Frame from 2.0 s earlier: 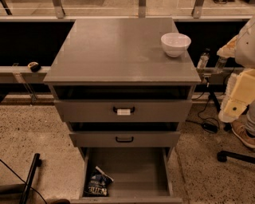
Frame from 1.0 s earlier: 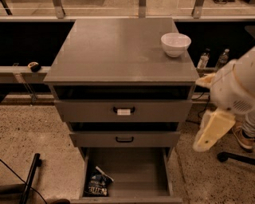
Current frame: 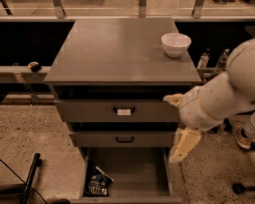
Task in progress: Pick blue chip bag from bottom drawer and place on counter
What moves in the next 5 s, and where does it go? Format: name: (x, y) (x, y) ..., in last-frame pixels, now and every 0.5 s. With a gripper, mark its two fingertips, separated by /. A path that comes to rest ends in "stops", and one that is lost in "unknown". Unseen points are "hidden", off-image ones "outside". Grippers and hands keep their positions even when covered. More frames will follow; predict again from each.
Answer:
robot gripper with cream fingers: (164, 98)/(173, 161) (137, 132)/(139, 190) (130, 139)/(124, 194) (127, 152)/(125, 200) (124, 171)/(125, 202) (125, 167)/(122, 202) (126, 161)/(113, 198) (122, 158)/(106, 191) (119, 156)/(103, 188) (117, 156)/(102, 186) (115, 158)/(103, 188)

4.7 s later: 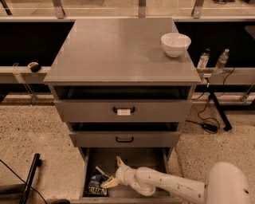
blue chip bag: (98, 183) (98, 183) (98, 183) (97, 183) (96, 181) (96, 178) (98, 176) (97, 177) (93, 174) (91, 164) (89, 155)
robot gripper with cream fingers: (118, 157)/(102, 186) (114, 158)/(103, 189) (109, 166)/(102, 192) (104, 175)/(100, 194) (103, 176)/(99, 190) (103, 174)/(100, 186) (105, 171)/(102, 185) (104, 171)/(102, 186) (100, 165)/(99, 182) (98, 155)/(98, 173) (96, 144)/(96, 164)

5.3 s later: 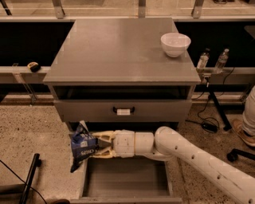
blue chip bag: (84, 146) (80, 141) (75, 116) (69, 88) (64, 74) (57, 55) (52, 36) (56, 28) (63, 28) (71, 24) (81, 15)
robot gripper with cream fingers: (92, 135)/(92, 156) (89, 131)/(89, 152) (83, 106)/(83, 126) (78, 79)/(79, 99) (74, 65)/(76, 85) (69, 46)/(70, 66) (64, 28)/(65, 48) (69, 22)/(68, 41) (76, 22)/(74, 41) (84, 20)/(80, 38) (96, 11)/(87, 29)

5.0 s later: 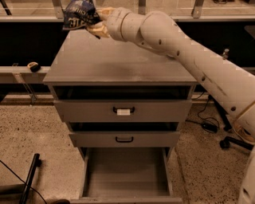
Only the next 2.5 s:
blue chip bag: (81, 15) (78, 11) (83, 12) (87, 23) (100, 52) (100, 52)
robot gripper with cream fingers: (96, 11)/(87, 29) (94, 9)/(83, 25) (99, 7)/(88, 25) (104, 4)/(87, 28) (116, 0)/(85, 40) (126, 0)/(96, 39)

